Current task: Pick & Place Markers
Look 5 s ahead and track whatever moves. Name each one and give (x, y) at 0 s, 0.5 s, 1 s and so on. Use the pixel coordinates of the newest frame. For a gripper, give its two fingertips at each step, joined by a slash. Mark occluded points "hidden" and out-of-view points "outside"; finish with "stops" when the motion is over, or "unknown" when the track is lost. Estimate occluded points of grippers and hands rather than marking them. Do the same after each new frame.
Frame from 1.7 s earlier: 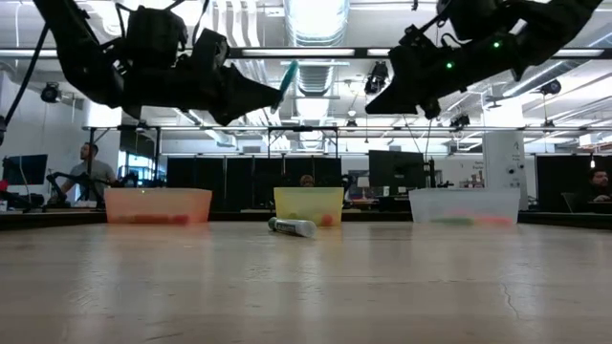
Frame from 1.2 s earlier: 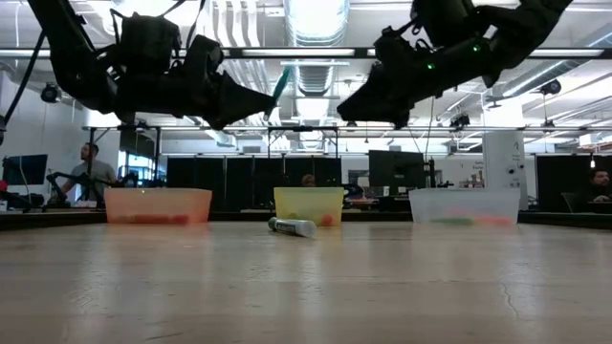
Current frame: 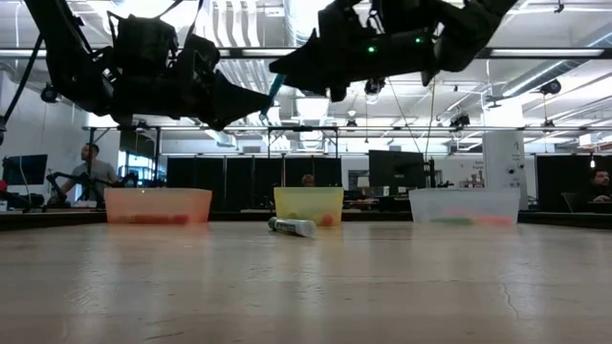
teal pen: (274, 91) (274, 93) (274, 97) (284, 107) (327, 128) (393, 160) (435, 187) (443, 207) (447, 219) stops
robot's left gripper: (268, 103)/(267, 102) (268, 103)/(267, 102) (268, 108)/(268, 105) (261, 109)/(261, 106) (242, 103)/(242, 100) (241, 105)/(241, 102) (241, 105)/(241, 103) (241, 105)/(241, 103) (240, 110)/(241, 107) stops
robot's right gripper: (271, 68)/(277, 79) (263, 79)/(267, 85) (266, 81)/(267, 83) (273, 90)/(275, 91) (318, 120)/(320, 121) (403, 155)/(405, 154) (426, 171)/(429, 170) (423, 171)/(433, 169) (421, 169)/(423, 168) (390, 156)/(390, 156) (387, 156)/(387, 156)

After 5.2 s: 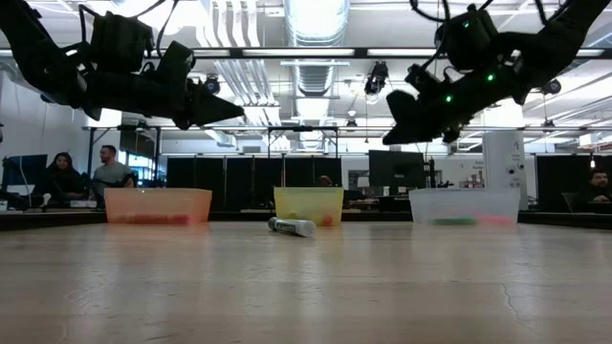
pink highlighter: hidden hidden hidden hidden hidden hidden (607, 204) (461, 129) (338, 120) (317, 151) (300, 176)
robot's left gripper: (240, 112)/(240, 112) (240, 113)/(240, 113) (240, 113)/(240, 113) (240, 113)/(240, 113) (240, 114)/(240, 114) (240, 115)/(240, 115) (239, 119)/(239, 119) (237, 129)/(237, 129) stops
robot's right gripper: (383, 145)/(383, 145) (411, 139)/(411, 139) (571, 181)/(572, 182) outside outside outside outside (489, 150)/(495, 153) (335, 132)/(340, 137) (312, 173)/(318, 175) (306, 191)/(312, 192)

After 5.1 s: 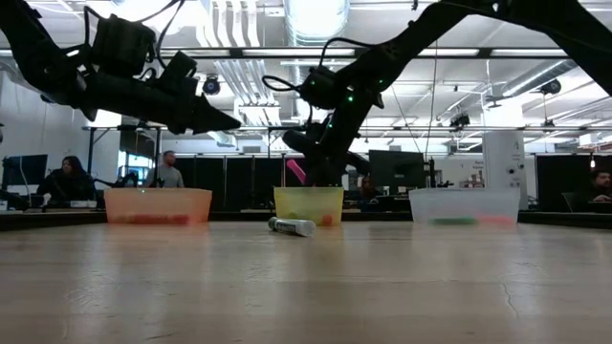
pink highlighter: (300, 176) (318, 218) (318, 218) (318, 218) (318, 218) hidden (318, 218) stops
white marker with green cap: (293, 226) (293, 226) (293, 226) (293, 226) (294, 226) (301, 226) (286, 187) (261, 97) (248, 69) (245, 60) (237, 45)
robot's left gripper: (236, 125)/(236, 125) (236, 124)/(236, 124) (235, 126)/(235, 126) (227, 124)/(227, 124) (227, 124)/(227, 124) (227, 125)/(227, 125) (228, 124)/(229, 123) (235, 73)/(230, 65) (237, 64)/(232, 56) (235, 58)/(231, 49) (232, 48)/(227, 38)
robot's right gripper: (306, 190)/(312, 192) (304, 186)/(314, 189) (291, 164)/(293, 165) (289, 183)/(299, 183) (289, 215)/(304, 218) (307, 232)/(318, 233) (284, 200)/(288, 202) (266, 96)/(269, 100) (247, 79)/(250, 83) (245, 71)/(248, 76) (241, 67)/(244, 71)

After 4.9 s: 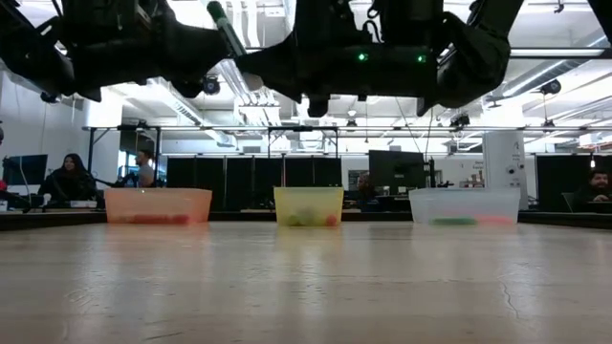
white marker with green cap: (235, 46) (242, 43) (240, 44) (239, 48) (239, 58) (236, 112) (216, 121) (180, 151) (168, 174) (164, 194) (159, 214)
robot's left gripper: (234, 52)/(229, 42) (230, 44)/(223, 34) (227, 32)/(218, 21) (235, 27)/(228, 16) (235, 21)/(232, 16) (245, 69)/(245, 67) (229, 92)/(230, 92) (185, 133)/(187, 135) (169, 158)/(172, 165) (179, 155)/(182, 161) (237, 125)/(237, 124)
robot's right gripper: (240, 67)/(243, 72) (243, 60)/(246, 65) (242, 64)/(245, 69) (239, 64)/(242, 69) (238, 62)/(244, 71) (245, 103)/(254, 110) (250, 119)/(255, 122) (252, 121)/(255, 123) (253, 124)/(255, 126) (253, 124)/(256, 125) (282, 82)/(283, 83)

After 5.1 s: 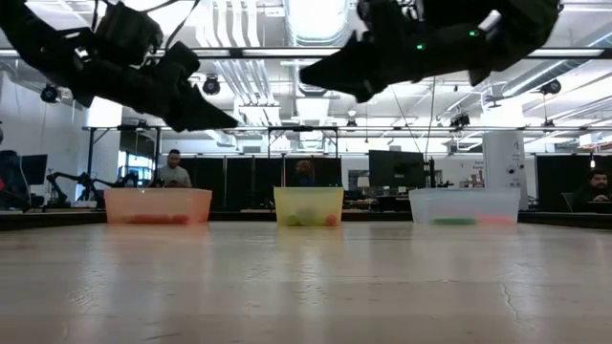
robot's left gripper: (234, 123)/(234, 123) (222, 124)/(222, 124) (216, 115)/(216, 115) (200, 103)/(200, 103) (186, 92)/(186, 92) (174, 86)/(174, 86) (170, 89)/(170, 89) (166, 94)/(166, 94) (161, 99)/(161, 99) (164, 109)/(164, 109) (165, 115)/(165, 115)
robot's right gripper: (296, 77)/(297, 79) (330, 78)/(330, 80) (330, 77)/(330, 79) (330, 78)/(330, 79) (331, 78)/(330, 80) (379, 68)/(378, 69) (436, 67)/(435, 69) (440, 72)/(439, 73) (457, 64)/(456, 65) (477, 69)/(475, 70) (470, 81)/(469, 82)

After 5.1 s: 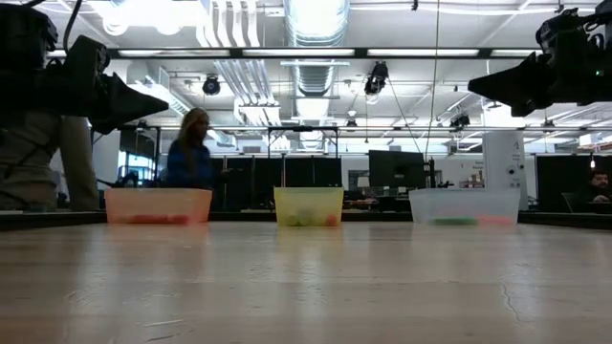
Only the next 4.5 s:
robot's right gripper: (469, 86)/(469, 87) (469, 98)/(468, 100) stops

